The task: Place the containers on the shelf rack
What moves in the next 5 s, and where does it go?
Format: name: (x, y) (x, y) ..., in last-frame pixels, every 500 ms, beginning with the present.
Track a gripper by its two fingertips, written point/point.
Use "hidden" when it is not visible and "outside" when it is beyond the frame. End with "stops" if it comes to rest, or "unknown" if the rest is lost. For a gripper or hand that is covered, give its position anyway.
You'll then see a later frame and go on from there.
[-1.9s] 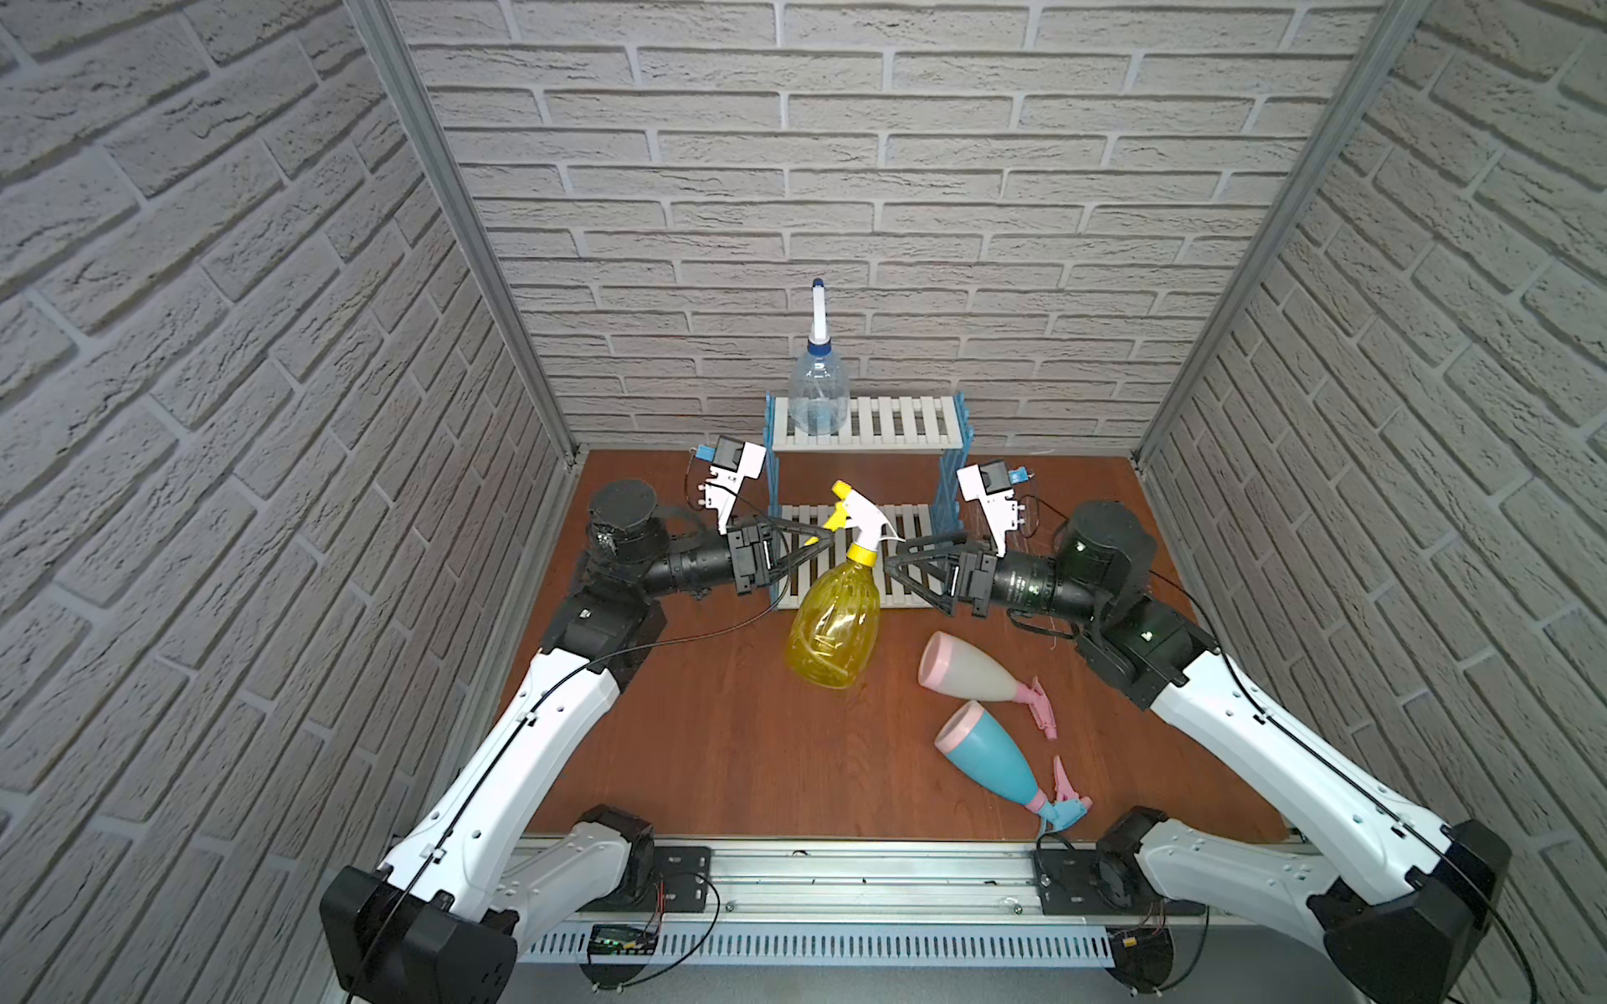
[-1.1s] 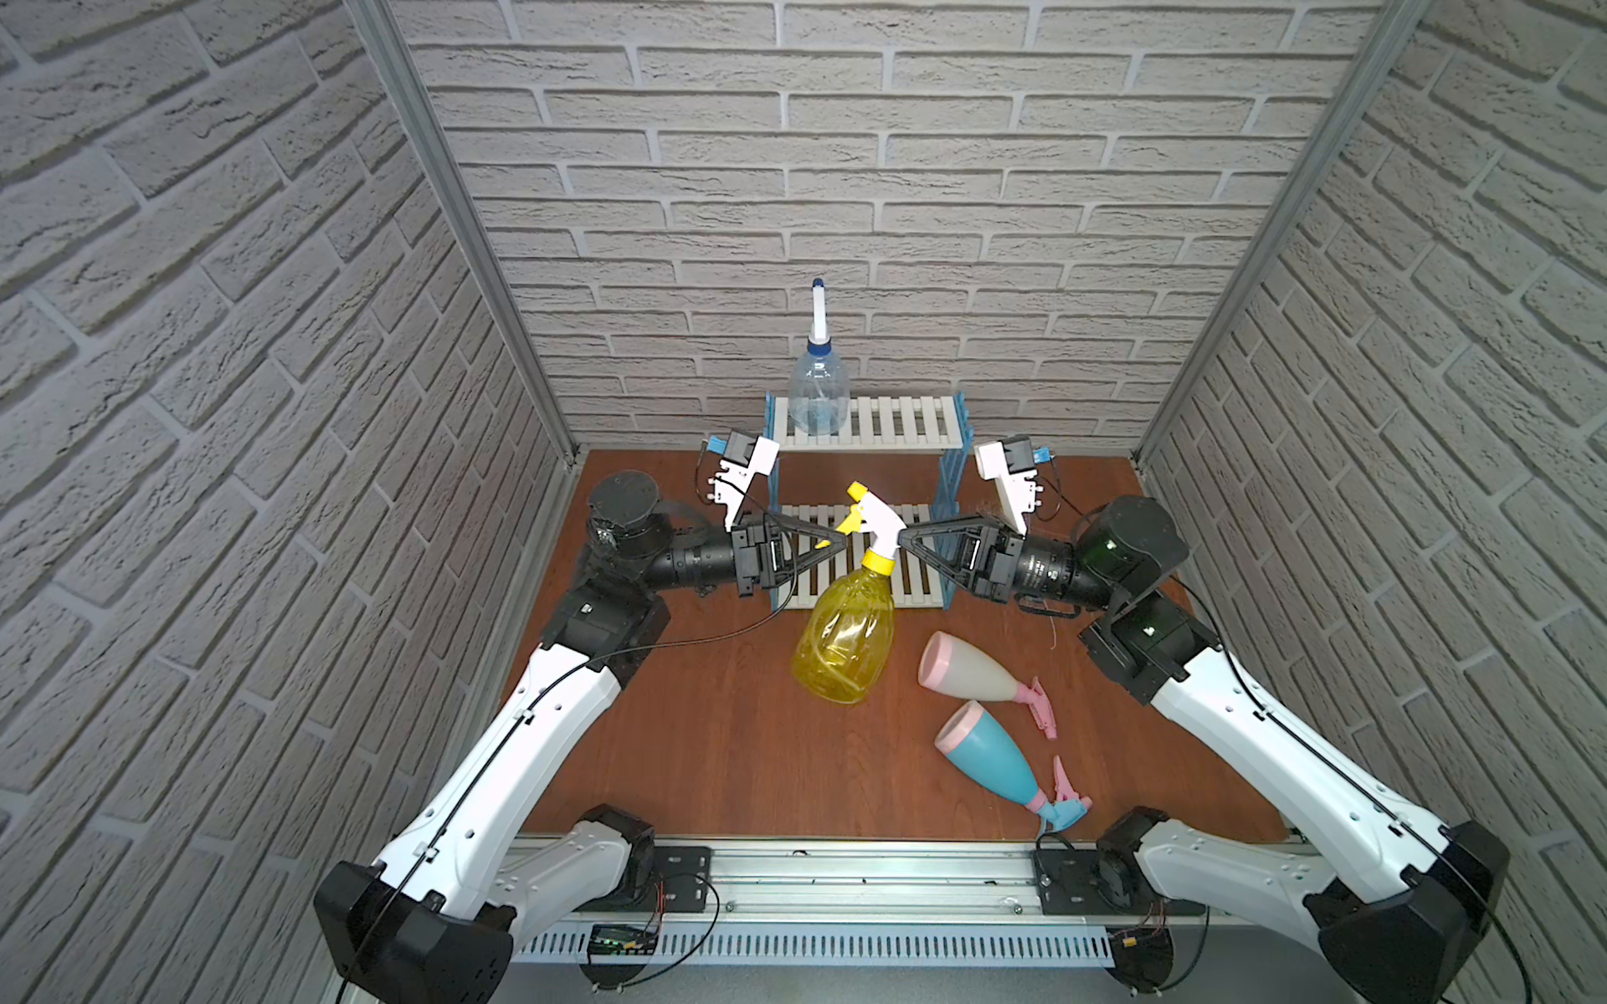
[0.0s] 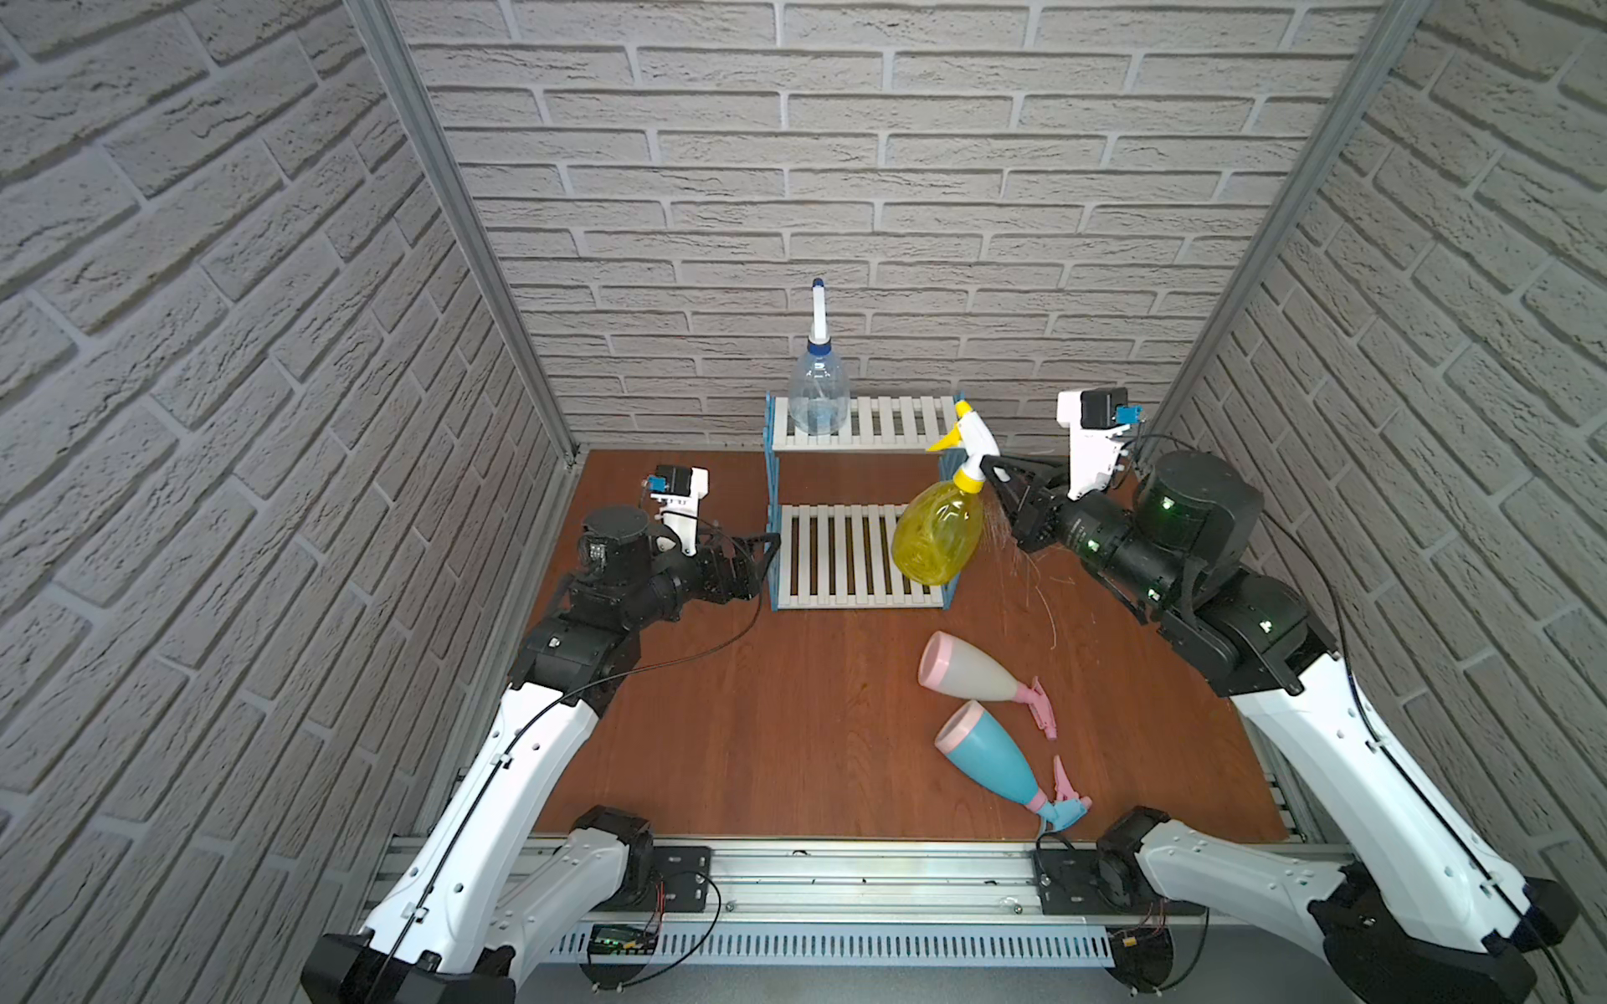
yellow spray bottle: (944, 510) (947, 427) (916, 384) stops
robot's left gripper: (721, 532)/(777, 539) (701, 551)/(760, 564) (709, 545)/(767, 562) (722, 549)/(778, 570) (726, 550)/(781, 572) (727, 552)/(782, 573) (729, 552)/(784, 574) (751, 558)/(804, 588) (846, 606)/(893, 639) (888, 619)/(934, 652) (892, 628)/(936, 659)
robot's right gripper: (983, 458)/(993, 455) (962, 372)/(975, 370) (918, 328)/(931, 326) (905, 332)/(917, 330) (910, 329)/(922, 328) (893, 345)/(934, 338) (876, 349)/(946, 338) (956, 369)/(1033, 359) (1029, 579)/(1084, 599) (1047, 672)/(1088, 693) (1039, 707)/(1077, 723)

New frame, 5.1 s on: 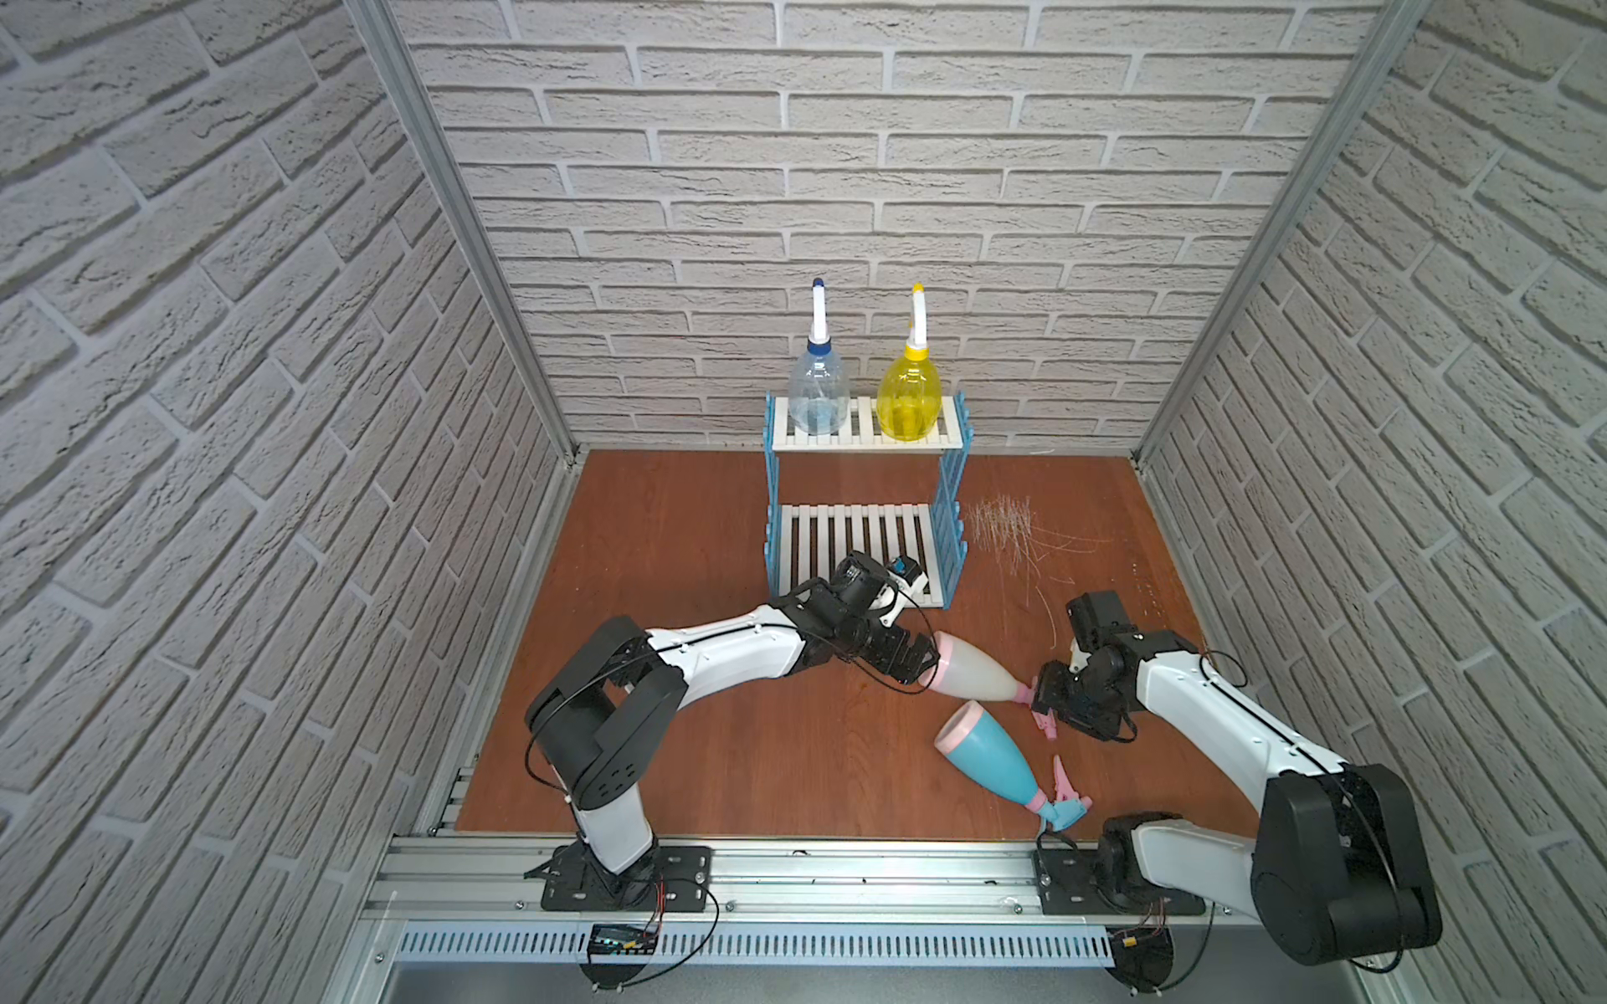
white spray bottle with pink nozzle: (979, 678) (977, 673) (969, 658) (941, 658) (907, 658) (865, 666) (847, 677) (848, 622) (857, 608) (856, 592) (854, 592)
robot's left gripper: (892, 629)/(937, 660) (894, 632)/(939, 661) (884, 630)/(931, 659) (864, 610)/(913, 638) (864, 577)/(909, 592) (879, 589)/(911, 594) (894, 605)/(914, 606) (895, 613)/(913, 612) (901, 619)/(907, 618) (896, 622)/(902, 621) (866, 574)/(873, 575)
robot's right gripper: (1037, 706)/(1074, 722) (1023, 706)/(1050, 714) (1008, 704)/(1027, 708) (999, 712)/(1017, 711) (974, 683)/(989, 678) (934, 666)/(945, 654) (920, 659)/(930, 644) (919, 652)/(929, 636) (920, 650)/(930, 635) (909, 664)/(948, 611) (920, 627)/(974, 597)

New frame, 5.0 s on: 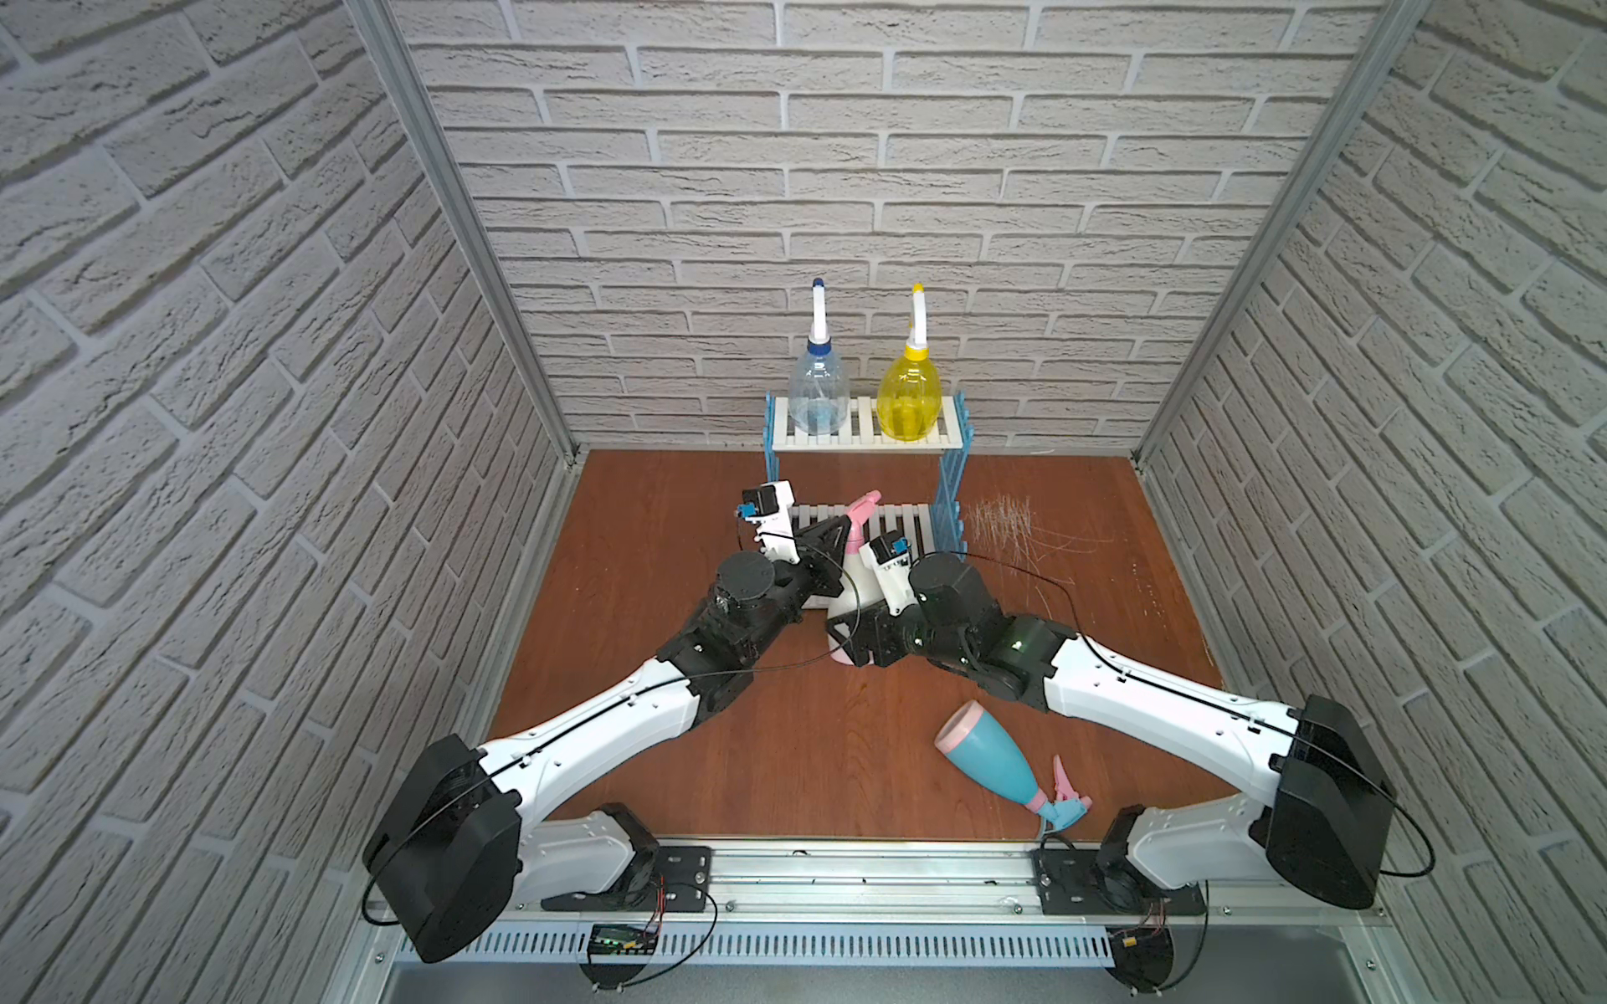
white spray bottle with pink nozzle: (854, 592) (854, 592) (857, 603) (859, 606) (859, 610) (859, 611) (857, 612) (854, 612) (841, 600) (821, 557) (817, 550)
robot's left gripper: (865, 574)/(872, 575) (850, 533)/(859, 534) (845, 518)/(854, 519) (826, 522)/(857, 521) (807, 534)/(846, 529) (829, 560)/(846, 557) (828, 558)/(841, 555) (823, 559)/(832, 558) (815, 548)/(827, 550) (810, 516)/(822, 517) (803, 503)/(815, 504)
robot's right gripper: (920, 626)/(974, 597) (856, 590)/(902, 577) (831, 631)/(880, 609) (828, 631)/(867, 608) (840, 645)/(874, 610) (846, 649)/(876, 610) (850, 654)/(878, 614) (849, 669)/(887, 614) (898, 647)/(950, 597) (927, 619)/(991, 587) (926, 622)/(989, 592)

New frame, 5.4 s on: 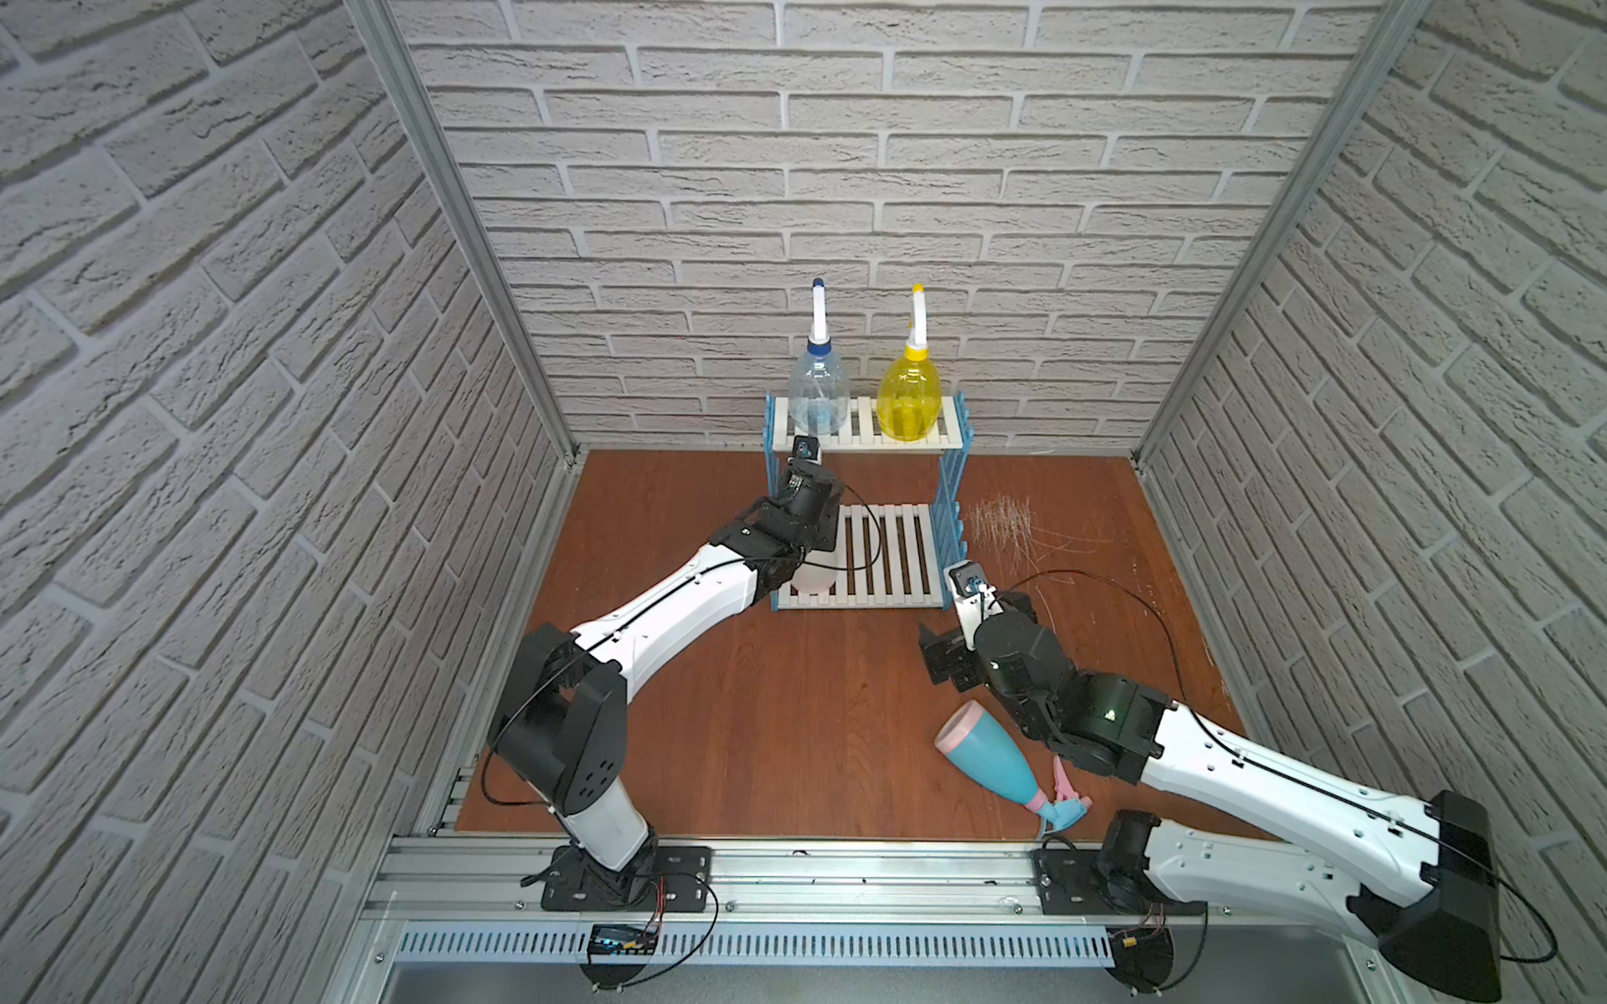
blue spray bottle with pink trigger: (1004, 766) (1004, 766) (1004, 766) (1004, 766) (1004, 766) (1009, 778) (1004, 781) (1000, 781) (985, 702) (942, 603) (930, 574)
robot's left gripper: (804, 504)/(816, 505) (798, 500)/(824, 503) (781, 495)/(840, 503) (848, 532)/(892, 591) (968, 683)/(954, 760) (998, 709)/(976, 778) (980, 724)/(959, 790) (967, 729)/(951, 787) (937, 679)/(945, 740) (895, 610)/(937, 653) (892, 584)/(936, 622)
robot's right gripper: (923, 624)/(987, 595) (925, 623)/(989, 595) (940, 622)/(1007, 596) (1027, 609)/(1094, 616) (1033, 652)/(1083, 684) (1037, 661)/(1083, 694) (1040, 662)/(1086, 695) (1043, 659)/(1088, 694) (1071, 603)/(1116, 637) (1049, 536)/(1074, 576) (991, 513)/(1006, 531)

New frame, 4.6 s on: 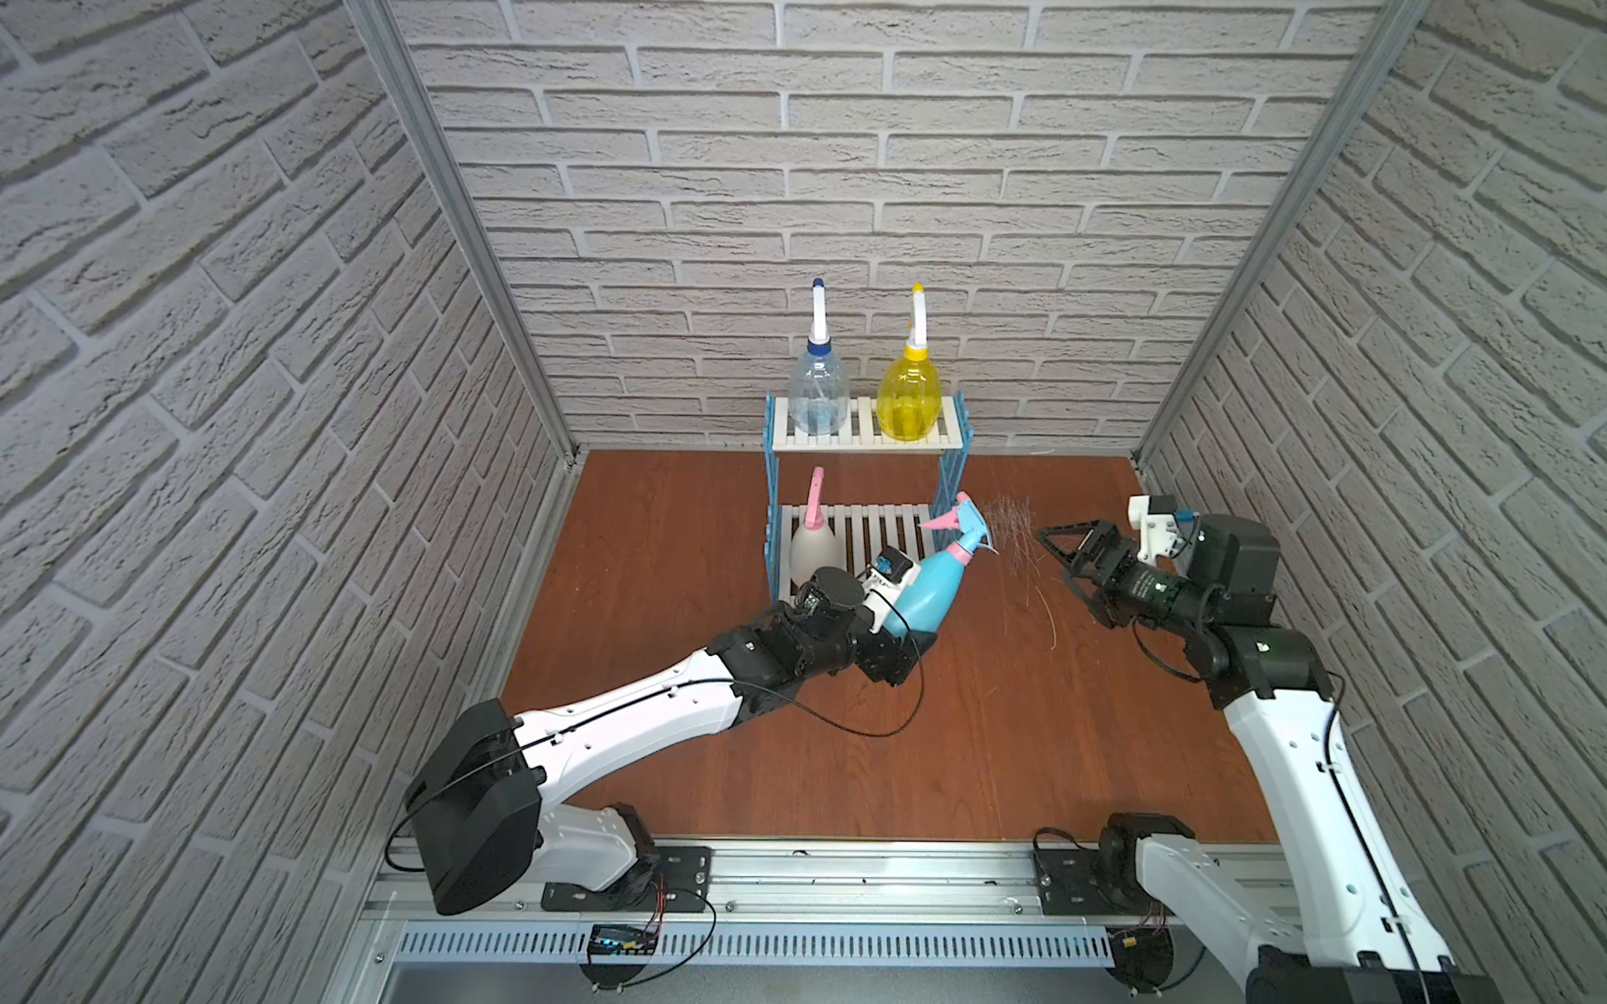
blue spray bottle with pink trigger: (932, 582) (929, 572) (931, 572) (934, 572) (959, 575) (934, 585) (896, 565) (895, 556) stops
robot's left gripper: (889, 598)/(933, 637) (893, 585)/(937, 623) (894, 587)/(938, 626) (889, 582)/(941, 624) (863, 565)/(919, 606) (690, 537)/(756, 547) (617, 565)/(687, 567) stops
robot's right gripper: (1038, 529)/(1060, 567) (982, 513)/(997, 528) (980, 519)/(989, 525) (984, 520)/(990, 523) (1011, 525)/(1018, 526) (965, 547)/(976, 545) (905, 536)/(915, 534) (891, 528)/(901, 527) (894, 518)/(904, 516) (892, 519)/(902, 518) (882, 521)/(918, 518)

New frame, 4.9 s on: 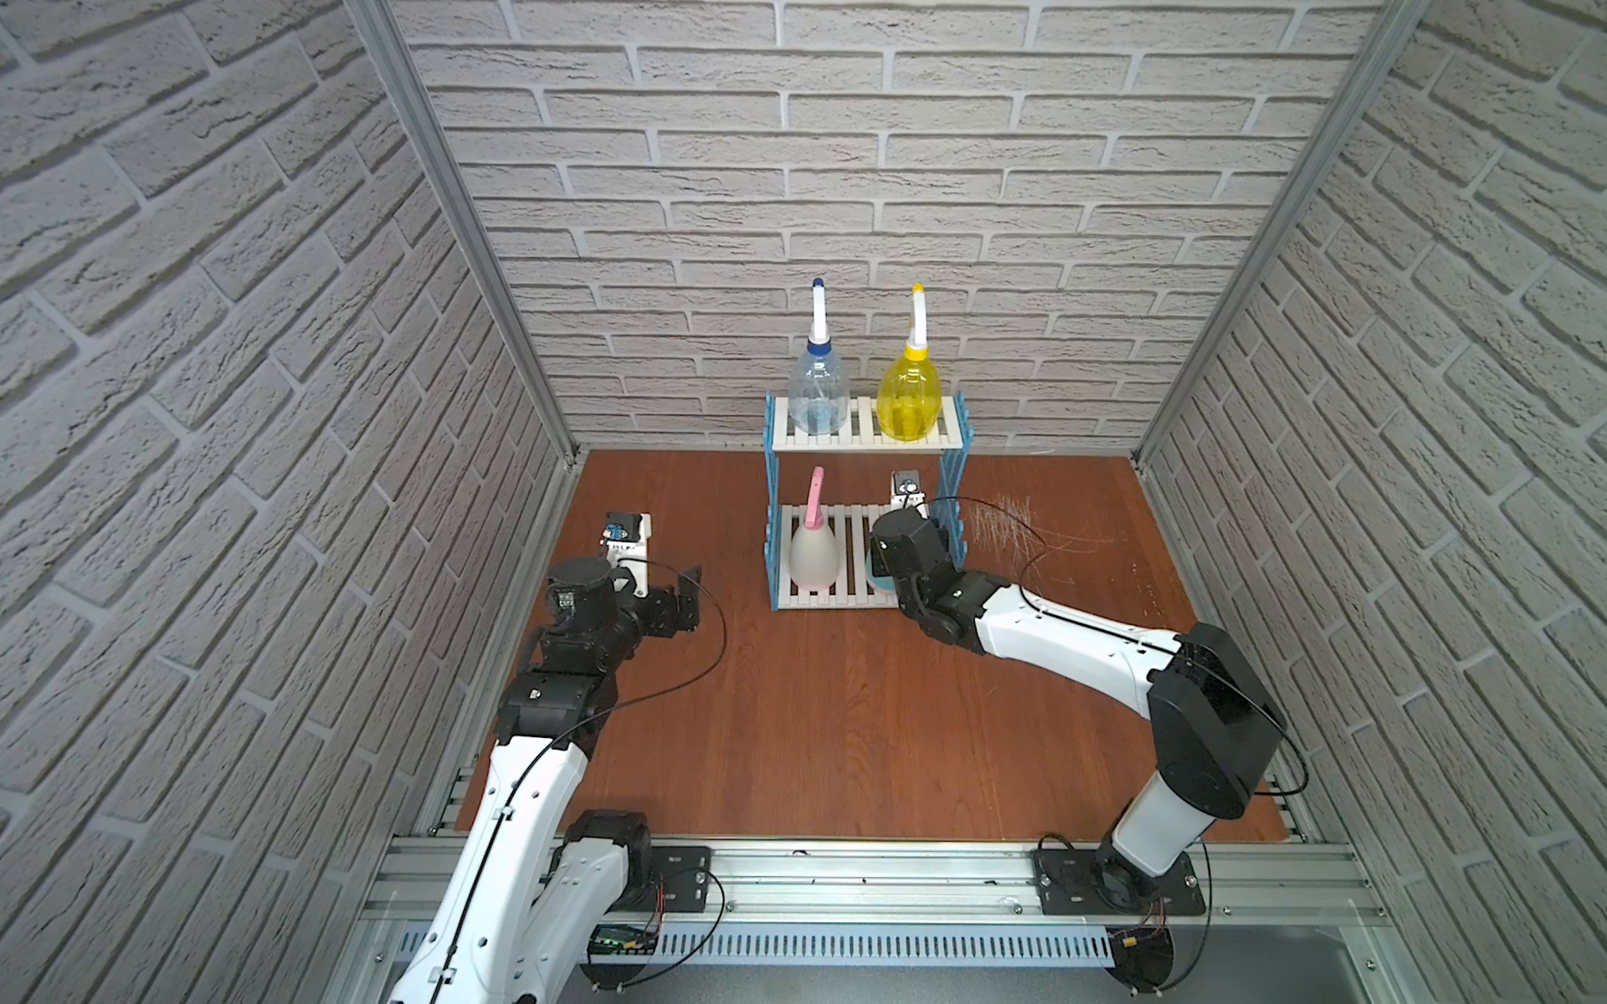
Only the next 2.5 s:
robot's left gripper: (629, 565)/(697, 571) (631, 564)/(699, 571) (622, 567)/(691, 571) (586, 581)/(653, 565) (599, 606)/(660, 591) (613, 596)/(672, 586)
robot's right gripper: (885, 521)/(914, 518) (869, 522)/(931, 516) (907, 508)/(975, 504) (1028, 518)/(1093, 533) (1066, 560)/(1128, 580) (1048, 583)/(1109, 592)

